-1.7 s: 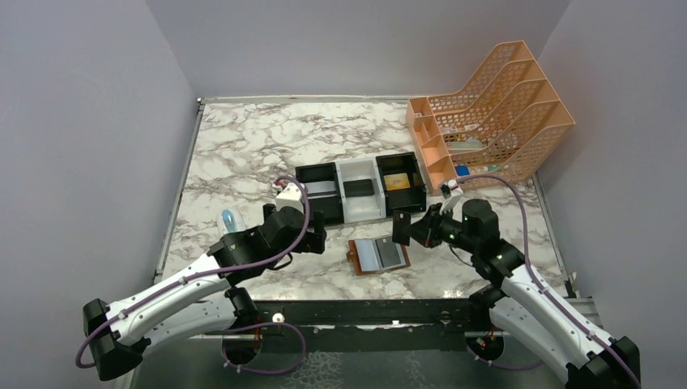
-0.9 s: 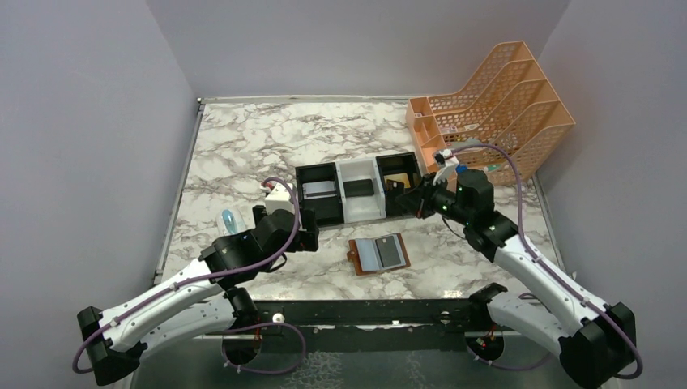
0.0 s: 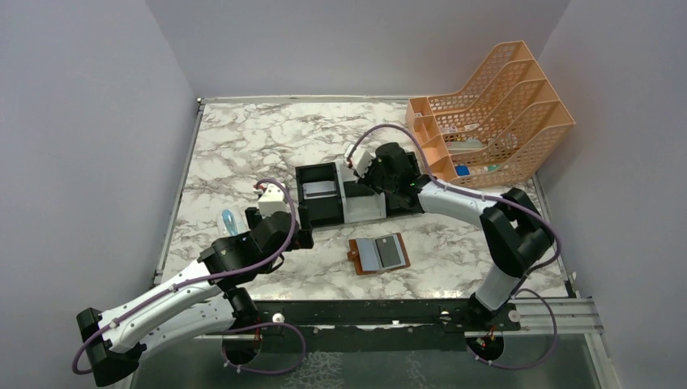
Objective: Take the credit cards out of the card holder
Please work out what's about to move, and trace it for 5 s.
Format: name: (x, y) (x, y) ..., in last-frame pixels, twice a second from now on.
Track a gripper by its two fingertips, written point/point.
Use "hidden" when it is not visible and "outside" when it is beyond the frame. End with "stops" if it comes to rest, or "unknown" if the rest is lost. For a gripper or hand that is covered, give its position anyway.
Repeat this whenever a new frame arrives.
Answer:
robot's right gripper: (363, 176)/(363, 176) (363, 180)/(363, 179) (364, 193)/(366, 187) (354, 180)/(355, 179) (359, 196)/(359, 196) (358, 191)/(358, 191) (358, 190)/(358, 190) (359, 193)/(360, 193) (358, 191)/(358, 191) (360, 197)/(361, 197) (359, 191)/(360, 191)

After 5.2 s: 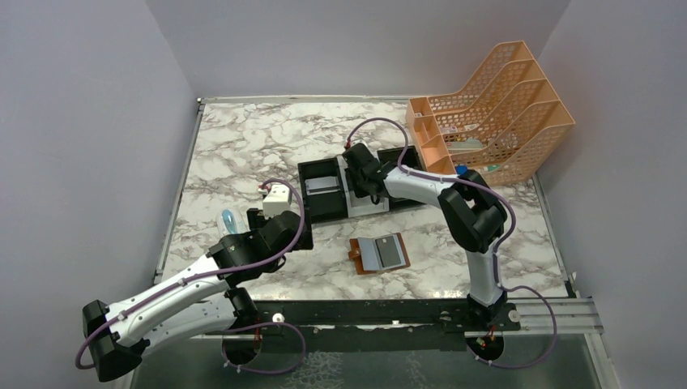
black credit card: (389, 251) (389, 251) (389, 251) (389, 251) (388, 251) (388, 251) (377, 255) (372, 256) stops
brown leather card holder: (379, 254) (379, 254) (379, 254) (379, 254) (379, 254) (378, 254) (367, 257) (364, 258) stops
robot's left gripper: (276, 230)/(309, 230) (276, 231)/(309, 230) (283, 231)/(316, 232) (348, 242)/(376, 248) (376, 247)/(397, 248) (378, 251)/(392, 250) (365, 257)/(375, 255) (360, 257)/(368, 255) (360, 256)/(366, 255) stops
robot's right gripper: (360, 189)/(361, 189) (350, 189)/(352, 188) (363, 176)/(373, 173) (394, 227)/(409, 226) (397, 240)/(408, 240) (395, 243)/(402, 243) (384, 253)/(389, 253) (382, 248)/(387, 247) (379, 257)/(382, 257) (377, 256)/(379, 256) (374, 258)/(376, 258)

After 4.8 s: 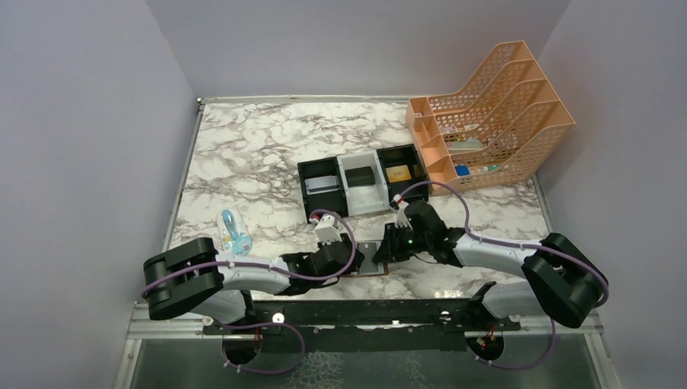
black credit card: (368, 257) (366, 257) (363, 257) (361, 257) (360, 257) (358, 258) (355, 258) (351, 258) stops
robot's right gripper: (374, 259)/(376, 258) (372, 257)/(374, 256) (372, 256)/(374, 256) (373, 257)/(375, 256) (366, 257)/(368, 257) (365, 257)/(368, 256) (365, 255)/(368, 255) (363, 251)/(365, 250) (362, 257)/(365, 256) stops

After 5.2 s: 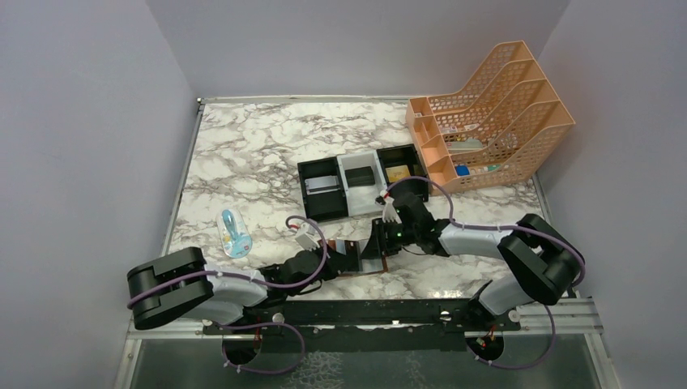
black credit card: (349, 256) (346, 251) (341, 240) (343, 213) (350, 206) (354, 204) (355, 207) (355, 206) (359, 200) (369, 185) (383, 170)
robot's left gripper: (354, 259)/(354, 259) (346, 256)/(346, 256) (341, 242)/(341, 242) (343, 216)/(343, 216) (351, 206)/(351, 206) (352, 205)/(352, 205) (351, 209)/(351, 209) (352, 208)/(352, 208) (347, 211)/(353, 210) (319, 212)/(340, 209) (287, 206)/(318, 205)
robot's right gripper: (363, 255)/(366, 255) (368, 250)/(373, 248) (362, 235)/(378, 234) (369, 206)/(380, 207) (359, 210)/(361, 209) (356, 208)/(355, 207) (354, 206)/(354, 206) (357, 203)/(357, 203) (358, 204)/(358, 204) (369, 185)/(369, 185) (380, 169)/(380, 169)

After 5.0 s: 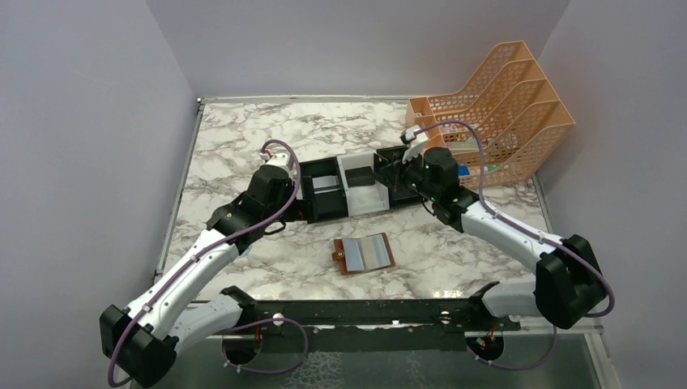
black credit card: (383, 170) (368, 174) hidden hidden hidden hidden hidden (361, 176) stops
robot's left gripper: (287, 206)/(318, 205) (258, 216)/(291, 213) (254, 216)/(287, 213) (253, 215)/(286, 212) (253, 216)/(287, 213) (254, 216)/(287, 214) (254, 216)/(287, 214) (255, 216)/(288, 214) (292, 219)/(321, 219) (326, 235)/(351, 237) (327, 248)/(350, 249)
robot's right gripper: (381, 169)/(381, 169) (367, 172)/(367, 172) (364, 166)/(364, 166) (361, 167)/(361, 166) (359, 172)/(361, 167) (358, 176)/(360, 168) (355, 177)/(358, 168) (359, 175)/(364, 166) (376, 204)/(383, 202) (370, 227)/(376, 227) (373, 237)/(379, 237)

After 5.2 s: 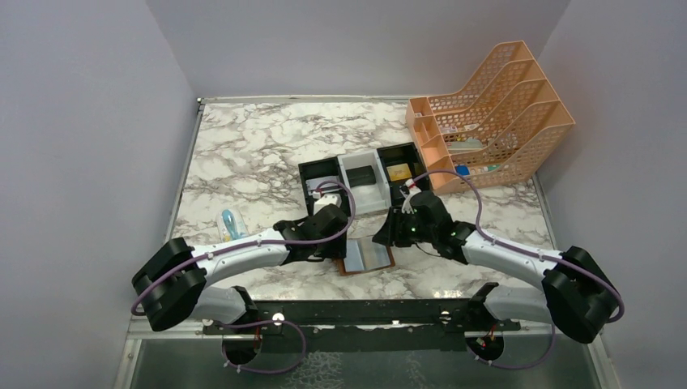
robot's right gripper: (374, 239)/(380, 239) (375, 248)/(381, 249) (375, 250)/(381, 251) (370, 251)/(375, 252) (368, 249)/(372, 250) (362, 247)/(365, 248) (355, 251)/(358, 252) (367, 244)/(375, 245) (363, 250)/(371, 251) (358, 250)/(365, 250) (345, 249)/(349, 251)

